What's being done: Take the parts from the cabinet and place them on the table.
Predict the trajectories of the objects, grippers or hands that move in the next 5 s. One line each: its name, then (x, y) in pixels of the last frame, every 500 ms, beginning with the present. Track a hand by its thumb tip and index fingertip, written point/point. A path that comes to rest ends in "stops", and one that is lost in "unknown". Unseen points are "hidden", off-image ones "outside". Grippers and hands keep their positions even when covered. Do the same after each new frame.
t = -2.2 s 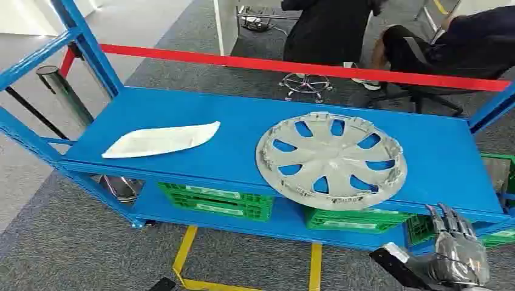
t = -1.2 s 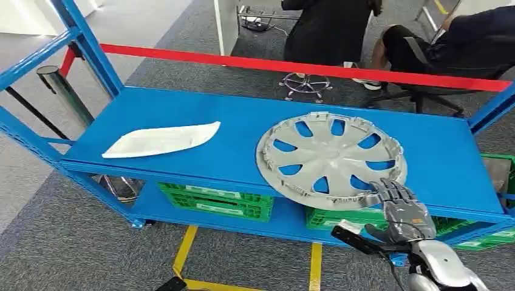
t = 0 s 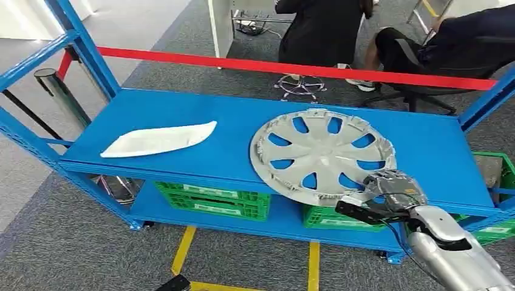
gray plastic hubcap: (323, 157) (262, 177) (276, 192) (307, 233) (323, 265) (354, 251) (351, 252) (338, 255) (341, 255) stops
right robot hand: (360, 201)/(365, 182) (320, 204)/(312, 184) (319, 220)/(314, 204) (347, 243)/(365, 234) (378, 252)/(410, 237) (399, 255)/(424, 233) (402, 248)/(429, 229) (385, 236)/(406, 220) (386, 233)/(405, 212) (383, 230)/(402, 207) (377, 228)/(396, 206)

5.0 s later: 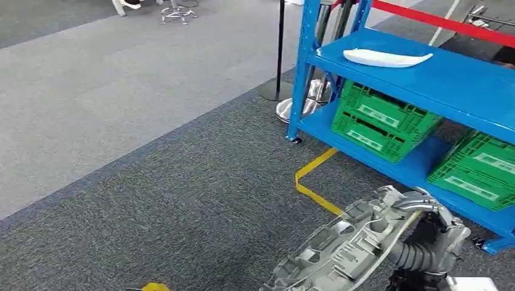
gray plastic hubcap: (342, 253) (339, 249) (338, 248) (338, 245) (342, 241) (327, 231) (311, 228) (295, 225) (292, 220) (322, 219) (329, 219)
right robot hand: (377, 228)/(396, 206) (373, 221)/(390, 200) (373, 219)/(390, 199) (366, 217)/(385, 196) (372, 213)/(389, 193) (348, 195)/(364, 174) (310, 179)/(326, 162) (272, 162)/(287, 150) (275, 157)/(290, 144) (298, 151)/(314, 140) (312, 155)/(328, 143)

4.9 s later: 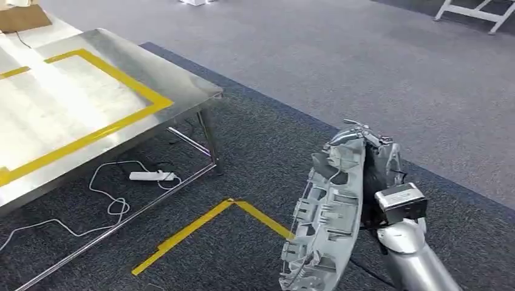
gray plastic hubcap: (327, 219) (331, 220) (322, 218) (333, 224) (330, 226) (327, 228) (329, 230) (343, 225) (341, 186) (315, 189) (282, 189)
right robot hand: (313, 155)/(328, 143) (308, 156)/(325, 144) (306, 158)/(320, 146) (302, 161)/(318, 147) (303, 160)/(319, 146) (305, 160)/(320, 146) (307, 158)/(322, 144) (317, 149)/(334, 134) (325, 128)/(344, 109) (307, 124)/(322, 109) (282, 123)/(290, 109)

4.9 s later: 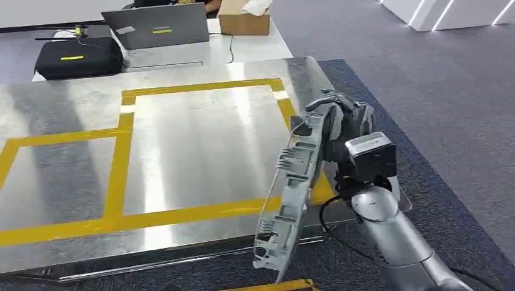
gray plastic hubcap: (294, 191) (235, 182) (203, 187) (209, 177) (241, 154) (266, 142) (272, 144) (272, 149) (244, 165) (230, 163) (230, 154)
right robot hand: (293, 121)/(304, 109) (238, 133)/(236, 107) (198, 139)/(198, 113) (209, 134)/(203, 108) (256, 111)/(255, 88) (297, 108)/(303, 89) (320, 126)/(327, 109) (332, 147)/(339, 130) (305, 177)/(302, 156) (288, 175)/(285, 152) (275, 154)/(295, 125)

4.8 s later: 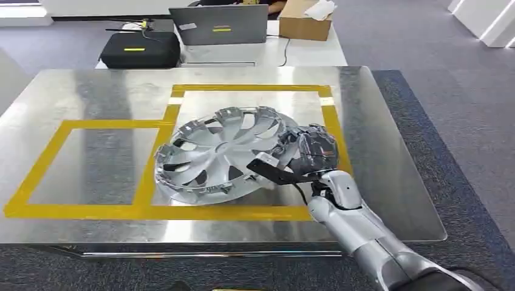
gray plastic hubcap: (227, 156) (235, 150) (228, 153) (222, 157) (221, 158) (210, 156) (177, 149) (141, 139) (92, 133) (47, 131) hidden
right robot hand: (283, 161)/(279, 138) (262, 145)/(318, 106) (282, 151)/(329, 112) (301, 158)/(340, 117) (369, 195)/(401, 161) (455, 245)/(484, 222) outside outside outside outside outside

